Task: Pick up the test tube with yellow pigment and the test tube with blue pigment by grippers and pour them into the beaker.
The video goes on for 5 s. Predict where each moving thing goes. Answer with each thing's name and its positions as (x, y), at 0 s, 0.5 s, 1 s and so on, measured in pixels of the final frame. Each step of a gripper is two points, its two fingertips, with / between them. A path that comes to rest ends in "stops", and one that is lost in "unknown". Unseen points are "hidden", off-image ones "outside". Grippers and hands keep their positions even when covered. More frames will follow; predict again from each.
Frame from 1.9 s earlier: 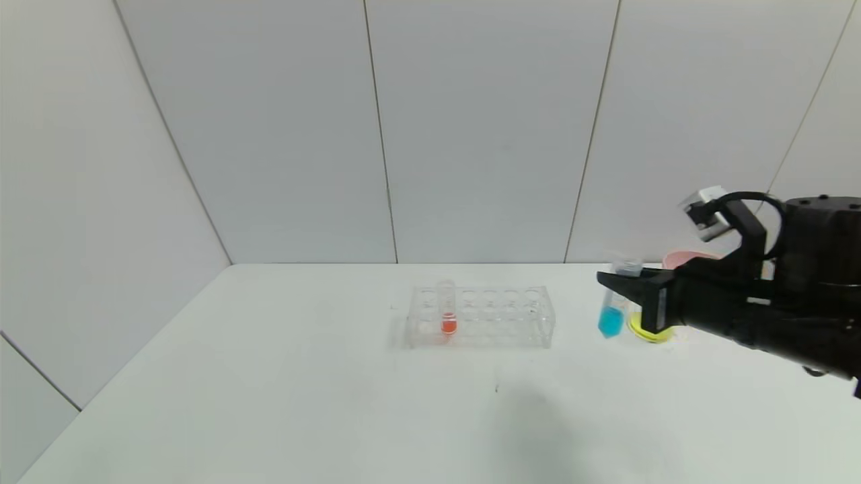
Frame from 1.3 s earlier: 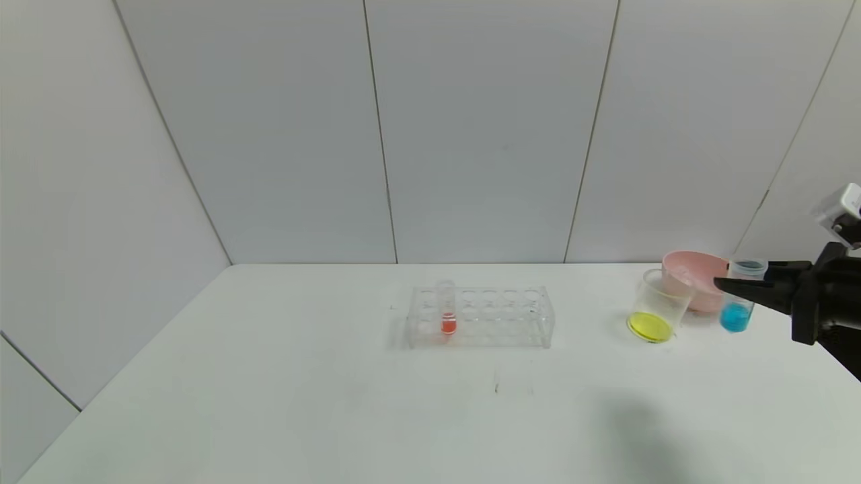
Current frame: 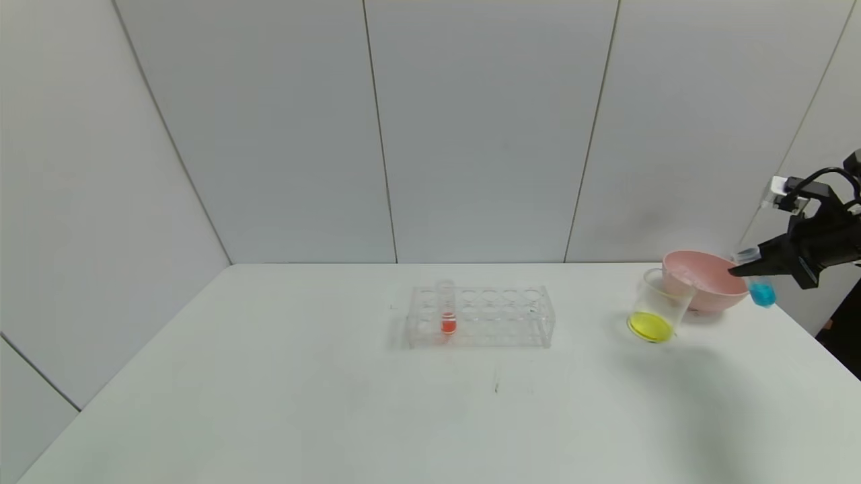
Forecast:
test tube with blue pigment: (756, 276) (743, 269) (737, 269) (732, 269) (729, 272) (732, 273) (736, 273) (737, 271) (738, 267) (741, 259) (743, 252)
robot's right gripper: (735, 272)/(738, 262) (721, 267)/(724, 256) (706, 269)/(710, 258) (707, 272)/(711, 260) (706, 276)/(709, 263) (708, 278)/(710, 265) (710, 280)/(712, 266) (710, 277)/(711, 263) (709, 276)/(710, 262) (711, 271)/(711, 257) (716, 263)/(715, 248)

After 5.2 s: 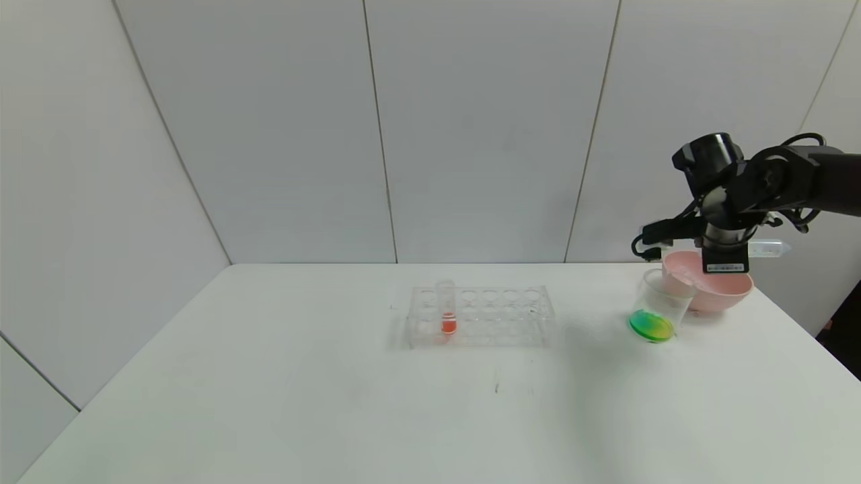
test tube with blue pigment: (744, 249) (733, 237) (719, 223) (699, 207) (713, 219) (702, 231) (689, 247) (693, 262) (697, 277) stops
robot's right gripper: (719, 260)/(718, 245) (713, 253)/(712, 238) (687, 229)/(694, 216) (684, 193)/(696, 190) (713, 206)/(725, 205) (699, 208)/(711, 208) (683, 223)/(694, 223) (675, 226)/(702, 224) (674, 210)/(711, 210) (687, 177)/(732, 178) (812, 148)/(860, 146)

